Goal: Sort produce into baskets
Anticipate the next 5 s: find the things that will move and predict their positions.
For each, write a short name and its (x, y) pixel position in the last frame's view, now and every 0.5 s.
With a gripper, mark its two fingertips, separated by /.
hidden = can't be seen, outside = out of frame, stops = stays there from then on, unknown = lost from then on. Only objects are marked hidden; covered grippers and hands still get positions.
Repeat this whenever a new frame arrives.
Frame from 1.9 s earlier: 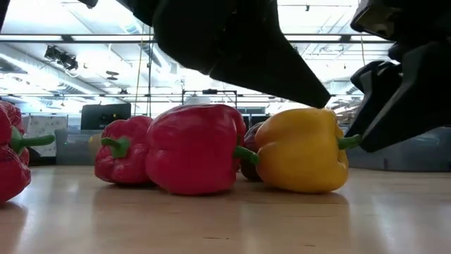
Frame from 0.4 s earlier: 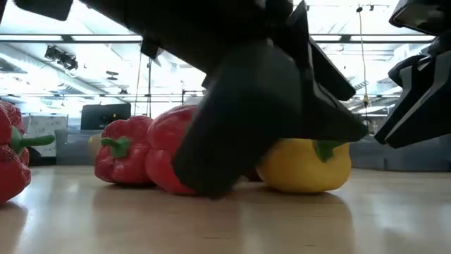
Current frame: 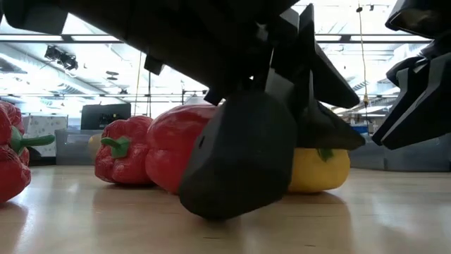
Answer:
yellow bell pepper: (304, 151) (302, 151) (295, 150) (284, 149) (274, 148) (263, 147) (198, 130) (134, 112) hidden hidden hidden
smooth red bell pepper: (195, 149) (195, 149) (195, 149) (188, 149) (181, 150) (173, 150) (169, 149) (165, 148) stops
wrinkled red bell pepper: (130, 150) (130, 150) (130, 150) (124, 150) (119, 150) (113, 150) (101, 150) (89, 150) (86, 150) stops
dark red apple: hidden hidden hidden hidden hidden (268, 151) (265, 151) (261, 150) (252, 151) (242, 151) (240, 151)
robot's left gripper: (353, 110)/(356, 150) (347, 119)/(346, 154) (331, 122)/(331, 156) (298, 118)/(299, 152) (284, 144)/(285, 163) (277, 135)/(277, 138) (217, 66)/(218, 67) (144, 91)/(145, 91) (101, 120)/(103, 121) (98, 131)/(102, 131) (98, 125)/(108, 126)
robot's right gripper: (385, 145)/(375, 141) (403, 153)/(387, 150) (336, 138)/(329, 138) (323, 127)/(317, 128) (321, 125)/(315, 127) (321, 125)/(315, 126) (321, 122)/(316, 124) (280, 129)/(281, 127) (261, 140)/(264, 137) (261, 136)/(265, 134) (260, 132)/(266, 131)

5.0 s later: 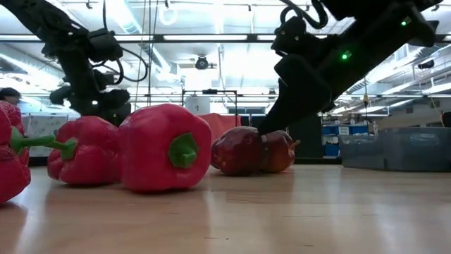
robot's left gripper: (99, 124)/(108, 125) (142, 97)/(147, 93) (162, 76)/(163, 69) (169, 77)/(170, 71) (168, 83)/(169, 80) (176, 104)/(177, 104) (193, 129)/(197, 129) (206, 148)/(209, 148) (224, 138)/(227, 138) (233, 138)/(236, 137) (213, 145)/(217, 144)
robot's right gripper: (260, 131)/(267, 130) (260, 85)/(267, 85) (260, 79)/(266, 84) (276, 131)/(280, 131) (297, 135)/(301, 137) (242, 100)/(245, 101) (241, 133)/(244, 130) (245, 139)/(248, 137) (248, 137)/(249, 132) (233, 125)/(237, 123) (239, 137)/(243, 138)

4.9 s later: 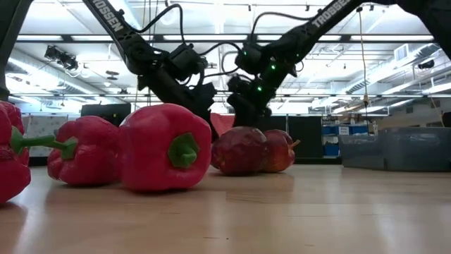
bright red bell pepper: hidden hidden hidden hidden hidden hidden (268, 143) (263, 111) (266, 95) (271, 90) (285, 81)
robot's left gripper: (216, 143)/(220, 142) (217, 141)/(221, 141) (215, 145)/(219, 144) (215, 144)/(219, 144) (221, 138)/(225, 137) (220, 139)/(224, 138) (220, 139)/(224, 139) (242, 107)/(245, 104) (246, 96)/(249, 93) (248, 87)/(251, 88) (245, 97)/(247, 98)
robot's right gripper: (232, 134)/(236, 134) (265, 125)/(267, 125) (267, 117)/(264, 113) (294, 130)/(272, 121) (286, 135)/(262, 126) (285, 151)/(258, 140) (283, 162)/(265, 153) (257, 114)/(254, 109) (257, 99)/(254, 97) (264, 86)/(258, 93) (283, 75)/(274, 94)

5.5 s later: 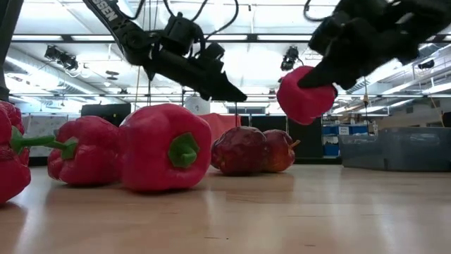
smooth red bell pepper: (165, 147) (165, 147) (165, 147) (165, 147) (165, 147) (165, 147) (165, 147) (165, 147) (165, 147) (153, 144) (123, 136)
bright red bell pepper: (306, 95) (325, 123) (314, 145) (322, 147) (326, 147) (325, 148) (313, 152) (309, 152) stops
robot's left gripper: (245, 99)/(247, 98) (244, 95)/(245, 94) (244, 95)/(245, 95) (241, 98)/(243, 98) (240, 99)/(242, 99) (239, 100)/(241, 100) (239, 101)/(241, 101) (232, 111)/(234, 111) (233, 111)/(234, 111) (245, 98)/(243, 98) (279, 105)/(269, 122)
robot's right gripper: (299, 86)/(290, 103) (313, 121)/(303, 126) (302, 153)/(297, 151) (308, 155)/(298, 157) (342, 154)/(324, 161) (360, 131)/(346, 146) (340, 112)/(330, 121) (347, 135)/(343, 136) (316, 135)/(316, 135) (310, 109)/(310, 109) (322, 128)/(322, 128)

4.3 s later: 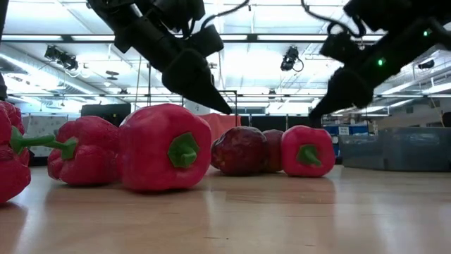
smooth red bell pepper: (165, 147) (135, 140) (119, 136) (137, 143) stops
bright red bell pepper: (308, 151) (308, 151) (309, 151) (311, 151) (312, 151) (312, 151) (312, 151) (309, 151) (327, 149) (367, 148) (410, 151)
robot's left gripper: (232, 112)/(231, 112) (266, 96)/(263, 98) (308, 128)/(294, 158) (322, 147)/(308, 165) (335, 143)/(319, 160) (339, 153)/(325, 170) (322, 163)/(309, 176) (314, 167)/(312, 169) (315, 102)/(315, 102) (285, 68)/(285, 68) (259, 118)/(259, 118)
robot's right gripper: (309, 116)/(309, 116) (324, 129)/(324, 129) (320, 129)/(320, 129) (322, 129)/(322, 129) (323, 130)/(323, 130) (324, 131)/(325, 131) (325, 131)/(325, 131) (324, 130)/(325, 130) (323, 107)/(323, 107) (328, 61)/(330, 65) (381, 111)/(379, 113)

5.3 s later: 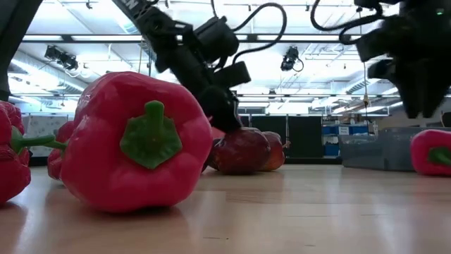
bright red bell pepper: (436, 152) (436, 152) (436, 152) (440, 153) (445, 152) (450, 152) (450, 152) (442, 146) (411, 139) (381, 131) (363, 127)
robot's left gripper: (248, 142)/(248, 142) (246, 144)/(246, 144) (246, 142)/(246, 142) (251, 137)/(251, 137) (252, 134)/(252, 134) (252, 135)/(252, 135) (252, 134)/(252, 134) (252, 135)/(252, 135) (252, 129)/(252, 129) (248, 133)/(248, 133) (243, 134)/(243, 134)
robot's right gripper: (433, 118)/(417, 118) outside outside/(441, 160) outside/(441, 164) outside/(442, 159) outside/(447, 160) outside (450, 157)/(444, 157) (339, 74)/(339, 75) (357, 94)/(360, 94) (352, 120)/(355, 119)

